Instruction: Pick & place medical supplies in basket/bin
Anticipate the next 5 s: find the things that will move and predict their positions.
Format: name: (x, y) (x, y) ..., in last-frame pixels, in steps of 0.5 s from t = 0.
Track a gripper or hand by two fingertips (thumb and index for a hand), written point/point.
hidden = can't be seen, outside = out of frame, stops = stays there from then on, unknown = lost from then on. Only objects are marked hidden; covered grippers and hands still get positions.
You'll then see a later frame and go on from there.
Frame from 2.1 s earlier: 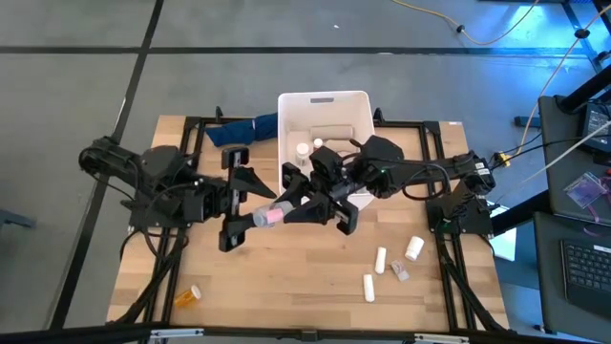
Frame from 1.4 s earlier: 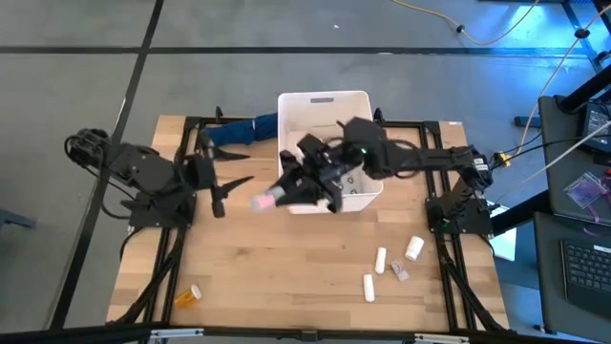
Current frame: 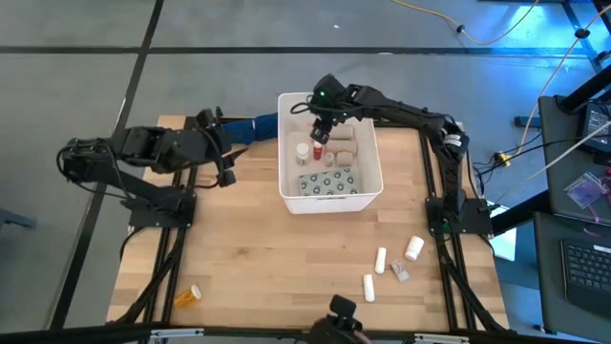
robot's left gripper: (244, 135)/(248, 148) (245, 126)/(250, 138) (250, 124)/(255, 136) (248, 120)/(253, 131) (247, 119)/(253, 130) (248, 121)/(253, 132) (251, 147)/(253, 158) (243, 189)/(244, 200) (222, 240)/(224, 247) (218, 249)/(223, 255) (217, 250)/(220, 257)
robot's right gripper: (315, 125)/(318, 119) (324, 129)/(327, 123) (328, 140)/(330, 134) (327, 143)/(330, 136) (326, 144)/(330, 134) (328, 135)/(332, 126) (305, 136)/(310, 126) (288, 190)/(291, 177) (290, 242)/(289, 226) (283, 275)/(281, 260) (277, 278)/(276, 263)

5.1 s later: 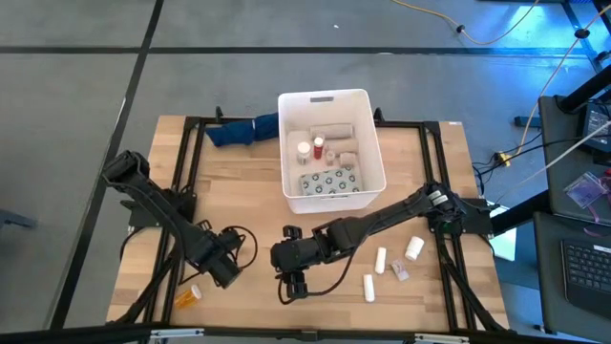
orange pill bottle with white cap: (187, 296) (187, 296) (187, 296) (187, 296) (187, 296) (187, 296) (188, 297) (188, 297) hidden (272, 269) (277, 247)
robot's left gripper: (217, 250)/(220, 257) (209, 250)/(217, 267) (175, 285)/(187, 303) (190, 291)/(204, 307) (188, 291)/(202, 307) (184, 292)/(197, 307) (189, 291)/(197, 303) (198, 290)/(204, 300) (250, 283)/(252, 294) (277, 266)/(272, 278) (291, 245)/(283, 257)
robot's right gripper: (276, 277)/(275, 262) (275, 273)/(275, 258) (280, 272)/(280, 257) (281, 272)/(280, 257) (281, 272)/(280, 257) (280, 272)/(279, 257) (280, 272)/(279, 257) (288, 270)/(287, 255) (284, 264)/(279, 248) (277, 266)/(269, 250) (279, 258)/(275, 240)

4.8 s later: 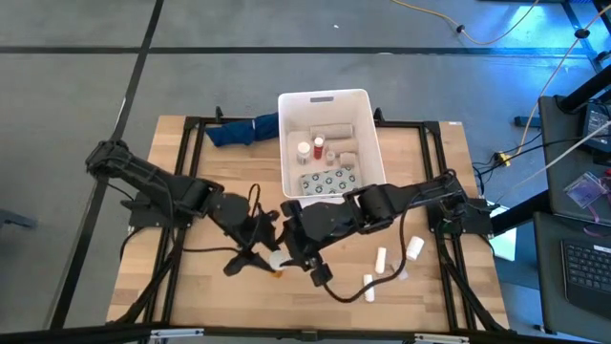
orange pill bottle with white cap: (278, 263) (277, 225) (277, 211) (278, 197) (279, 183) (274, 186) (267, 186) (265, 185) (267, 183) (272, 183) (273, 182)
robot's left gripper: (283, 260)/(275, 272) (283, 220)/(274, 233) (286, 188)/(282, 204) (281, 191)/(276, 206) (283, 176)/(280, 192) (278, 177)/(273, 193) (276, 178)/(270, 195) (270, 178)/(264, 194) (270, 177)/(265, 193) (277, 175)/(272, 191) (277, 173)/(273, 190)
robot's right gripper: (281, 266)/(274, 248) (276, 238)/(275, 220) (267, 202)/(271, 184) (275, 192)/(281, 175) (300, 207)/(305, 191) (321, 203)/(329, 187) (301, 200)/(308, 185) (288, 201)/(294, 182) (279, 204)/(288, 172) (268, 200)/(276, 170) (269, 194)/(274, 176)

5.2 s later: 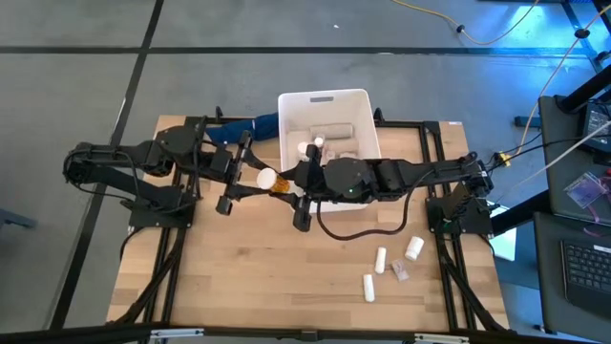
orange pill bottle with white cap: (273, 182) (277, 184) (277, 193) (276, 203) (276, 204) (276, 203) (276, 204) (280, 188) (294, 144) (306, 117) (307, 112)
robot's left gripper: (277, 172)/(272, 190) (275, 175)/(268, 197) (277, 185)/(271, 205) (277, 195)/(270, 213) (278, 195)/(272, 213) (282, 199)/(277, 213) (282, 199)/(278, 212) (284, 185)/(281, 198) (297, 141)/(298, 153) (304, 111)/(308, 121) (303, 112)/(307, 121)
robot's right gripper: (270, 192)/(274, 178) (274, 195)/(278, 181) (276, 206)/(279, 193) (275, 216)/(278, 203) (275, 217)/(279, 205) (276, 218)/(279, 206) (277, 223)/(280, 210) (299, 217)/(306, 195) (325, 190)/(335, 167) (350, 160)/(361, 139) (372, 127)/(385, 106)

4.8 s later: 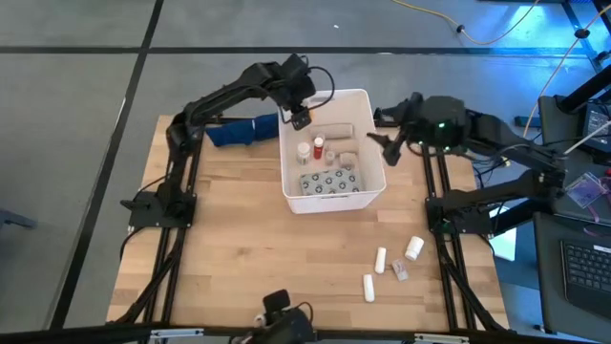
orange pill bottle with white cap: (307, 112) hidden hidden hidden hidden hidden hidden hidden hidden (299, 141) (299, 141)
white plastic bin: (331, 151) (331, 151) (331, 151) (330, 152) (325, 154) (320, 156) stops
hand on the left: outside (267, 335)/(271, 318) (279, 327)/(278, 312) (289, 323)/(285, 309) (287, 325)/(284, 312) (284, 327)/(280, 313) (287, 326)/(282, 313) (287, 326)/(282, 315) (285, 327)/(281, 315) (273, 333)/(264, 328) outside
robot's left gripper: (304, 107)/(308, 117) (303, 119)/(306, 128) (307, 123)/(306, 133) (308, 122)/(304, 132) (304, 127)/(299, 137) (299, 136)/(294, 145) (303, 135)/(298, 145) (304, 135)/(299, 145) (304, 134)/(299, 146) (301, 119)/(297, 133) (305, 101)/(306, 117)

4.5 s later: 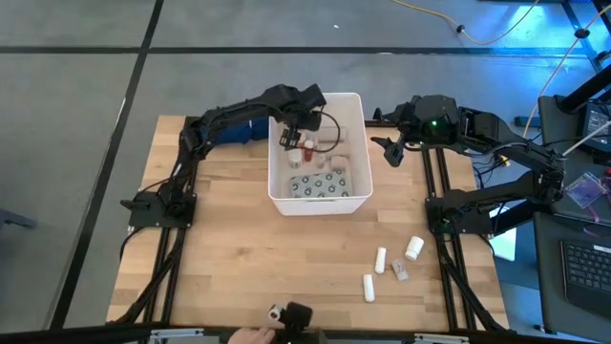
white gauze roll: (380, 260) (380, 260) (380, 260) (380, 260) (380, 260) (379, 259) (372, 249) (365, 240) (346, 150) hidden hidden
hand on the right: outside outside outside outside outside outside outside outside outside (368, 341)/(370, 333) (360, 333)/(362, 324)
robot's left gripper: (301, 119)/(297, 133) (305, 101)/(306, 117) (271, 103)/(273, 119) (250, 108)/(255, 123) stops
robot's right gripper: (371, 138)/(382, 117) (369, 132)/(382, 115) (383, 164)/(399, 160) (385, 220)/(402, 217) (374, 247)/(391, 244) (372, 253)/(387, 253) (375, 254)/(382, 254) (359, 232)/(361, 232) (346, 124)/(347, 122) (328, 117)/(328, 115) (330, 136)/(330, 133)

